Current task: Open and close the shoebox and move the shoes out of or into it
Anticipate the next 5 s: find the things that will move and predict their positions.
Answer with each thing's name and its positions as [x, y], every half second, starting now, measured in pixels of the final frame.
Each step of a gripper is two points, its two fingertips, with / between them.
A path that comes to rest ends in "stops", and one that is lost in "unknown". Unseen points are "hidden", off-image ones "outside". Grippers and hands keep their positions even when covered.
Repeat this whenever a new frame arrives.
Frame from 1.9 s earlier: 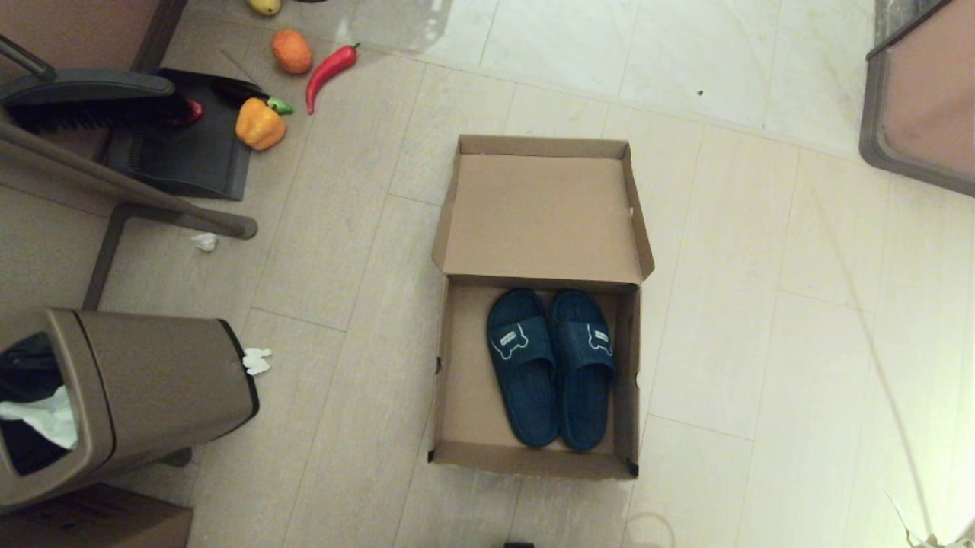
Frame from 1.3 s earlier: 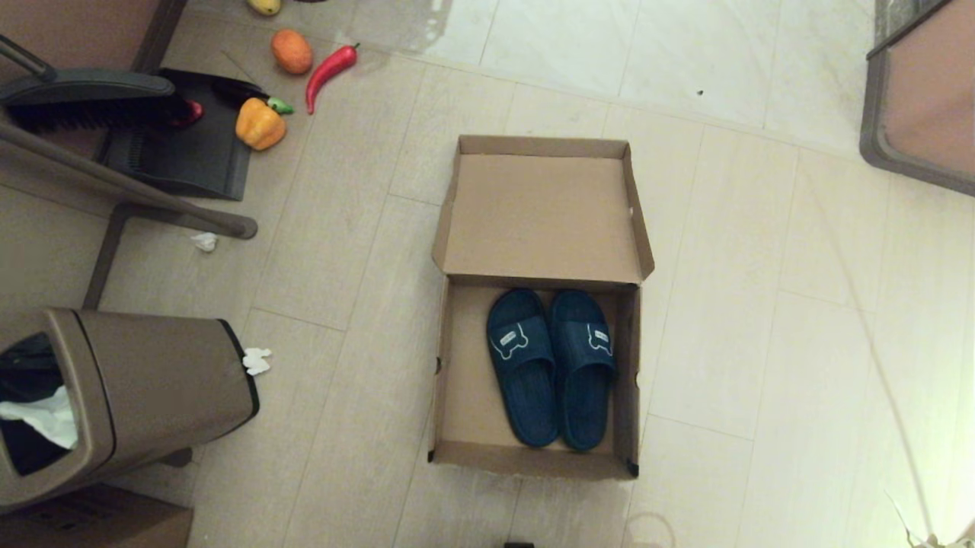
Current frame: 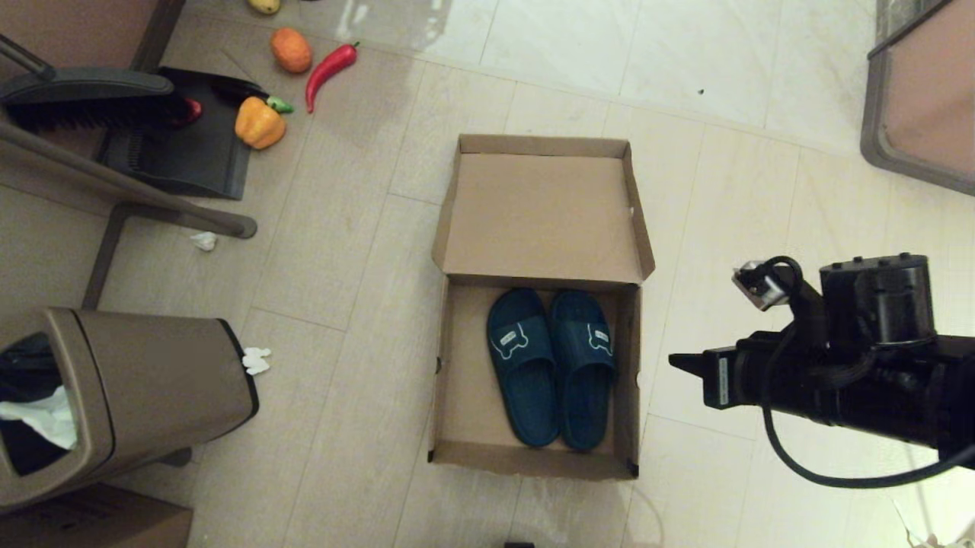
blue slipper with bear print: [523, 365] [523, 365] [523, 365] [523, 365] [523, 365] [523, 365] [523, 365] [523, 365] [523, 365] [536, 362] [550, 359]
blue slipper with bear print: [582, 368] [582, 368] [582, 368] [582, 368] [582, 368] [582, 368] [582, 368] [582, 368] [582, 368] [607, 367] [632, 366]
robot's right gripper: [672, 351]/[674, 351] [632, 351]/[651, 349] [578, 388]/[624, 380] [558, 417]/[613, 403] [553, 418]/[611, 405] [547, 403]/[605, 394] [534, 383]/[590, 377] [532, 361]/[586, 357] [546, 360]/[570, 358] [552, 378]/[556, 378] [546, 371]/[550, 370]

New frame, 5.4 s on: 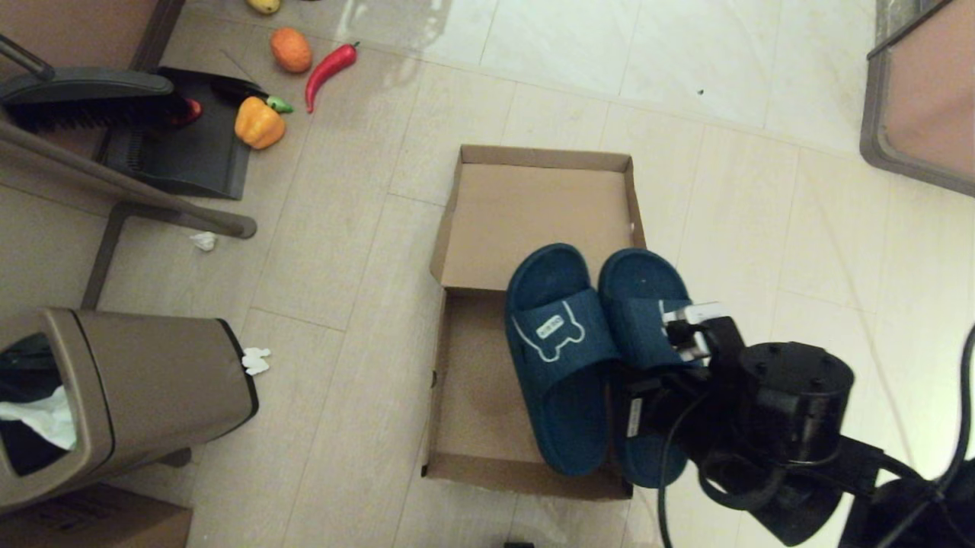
blue slipper with bear print: [561, 356] [718, 347] [714, 367] [681, 369] [681, 376] stops
blue slipper with bear print: [652, 365] [813, 376] [795, 395] [751, 387] [746, 396] [743, 395] stops
robot's right gripper: [614, 357]/[620, 356] [777, 355]/[783, 356] [758, 369]/[763, 370] [721, 369]/[725, 369] [718, 378]/[724, 379] [704, 386]/[742, 388] [704, 404]/[758, 407] [709, 396]/[775, 396] [827, 383]/[923, 382] outside outside

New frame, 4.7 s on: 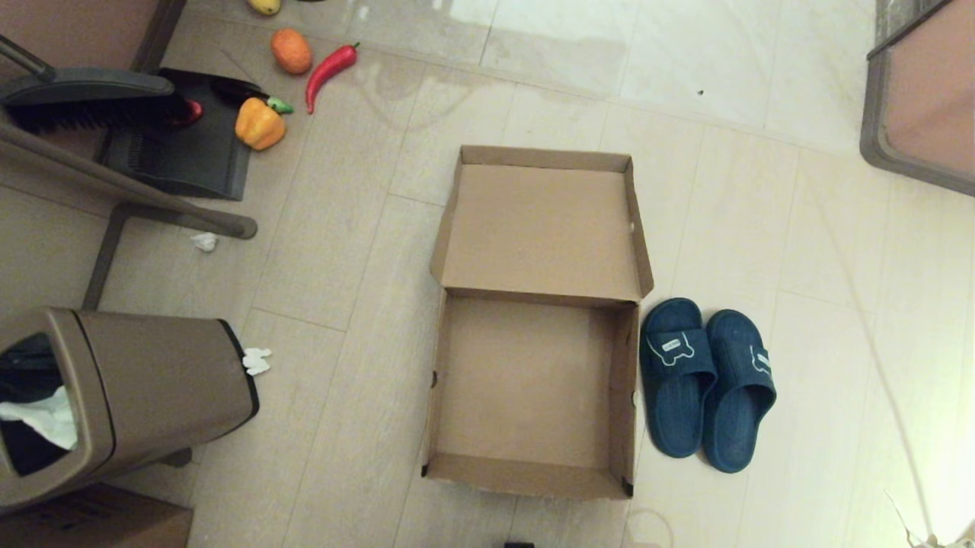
blue slipper with bear print: [737, 390] [737, 390] [737, 390] [737, 390] [737, 390] [737, 390] [737, 390] [737, 390] [737, 390] [737, 390] [756, 398]
robot's right gripper: outside outside outside outside outside [875, 504]/outside [737, 436]/[809, 457] [694, 397]/[753, 403] [697, 388]/[754, 393] [712, 384]/[740, 387] [731, 394]/[734, 394]

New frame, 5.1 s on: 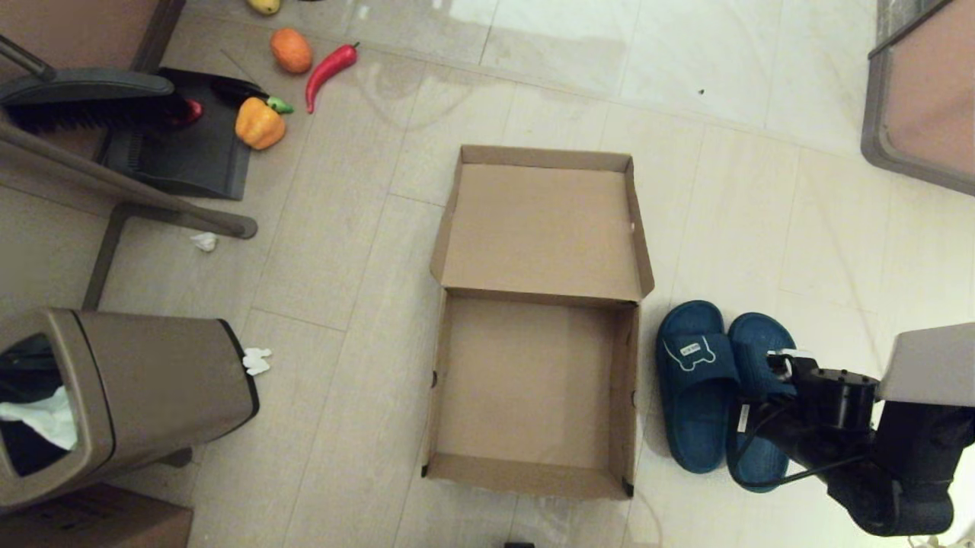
blue slipper with bear print: [696, 385] [703, 351] [619, 352] [541, 362] [516, 379] [515, 368] [508, 370] stops
blue slipper with bear print: [762, 400] [783, 368] [703, 361] [617, 375] [589, 394] [580, 386] [572, 380] stops
robot's right gripper: [740, 393]/[743, 394] [758, 366]/[761, 366] [672, 355]/[676, 355] [582, 369]/[585, 369] [553, 389]/[557, 389] [552, 381]/[555, 381] [541, 378]/[562, 377] [533, 400]/[577, 394] [528, 388]/[574, 381] [662, 314]/[664, 314] [796, 287]/[798, 288]

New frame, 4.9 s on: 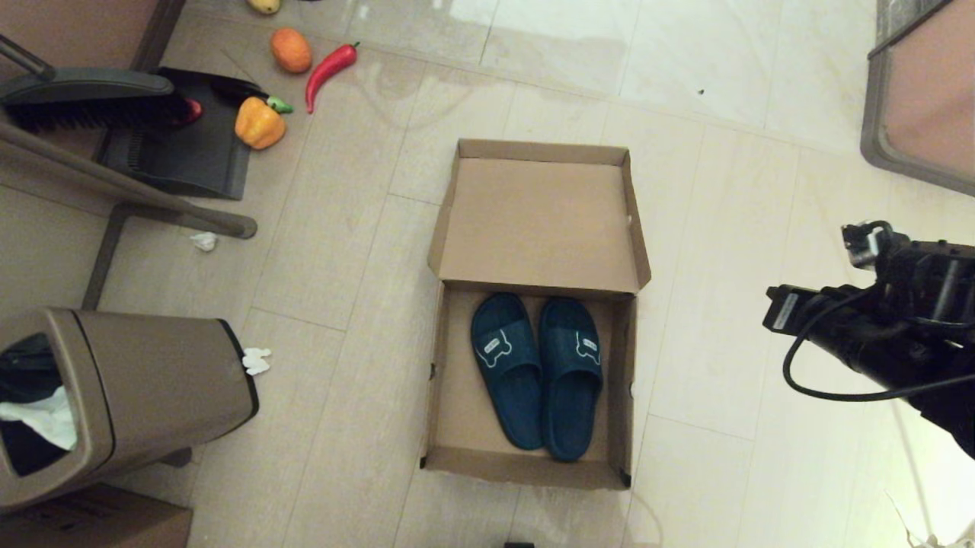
cardboard shoebox with hinged lid: [535, 315] [535, 315] [535, 315] [535, 315] [535, 315] [538, 312] [544, 307] [550, 302] [558, 261] [564, 257] [567, 260]
robot's left gripper: outside [98, 411]/[101, 410] [274, 278]/[275, 277] [349, 271]/[350, 270] [397, 259]/[398, 257] [419, 265]/[420, 264] [442, 274]/[443, 273] [451, 276]/[452, 275] [450, 269]/[451, 268] [447, 250]/[447, 249] [441, 229]/[442, 228]
robot's right gripper: [772, 286]/[774, 287] [782, 288]/[784, 288] [726, 265]/[727, 266] [695, 237]/[695, 238] [666, 239]/[666, 240] [647, 236]/[647, 237] [635, 232]/[634, 234] [629, 229]/[628, 230] [648, 196]/[647, 198] [667, 175]/[665, 177] [677, 158]/[675, 160]

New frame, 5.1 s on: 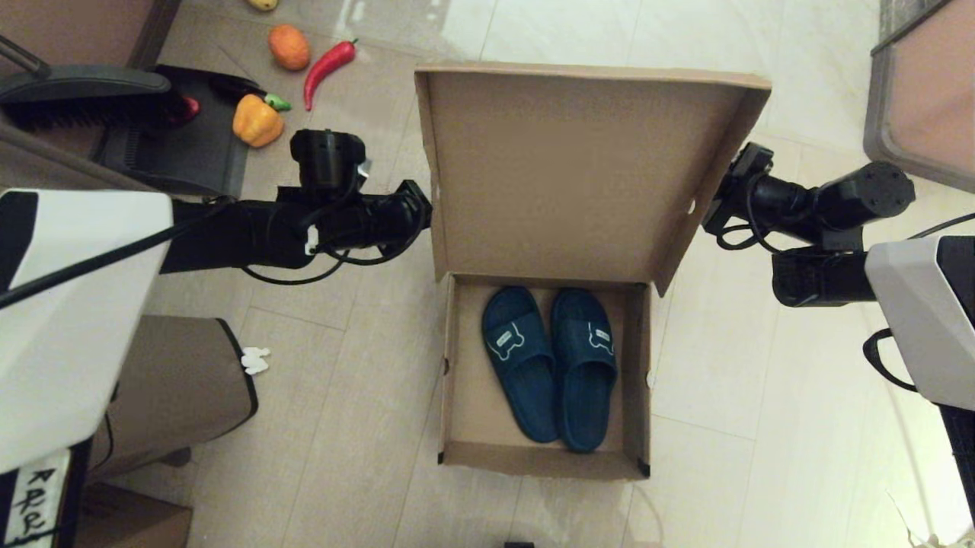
cardboard shoebox with hinged lid: [568, 260] [573, 280] [573, 319] [572, 370] [553, 382] stops
robot's left gripper: [440, 223]/[442, 221] [427, 187]/[428, 186] [438, 158]/[439, 156] [481, 174]/[482, 173] [416, 287]/[418, 285] [129, 331]/[132, 329] outside outside outside outside outside
robot's right gripper: [675, 161]/[674, 164] [674, 187]/[673, 190] [695, 205]/[694, 208] [720, 274]/[719, 277] [810, 307]/[807, 311] outside outside outside outside outside [963, 422]/[958, 426]

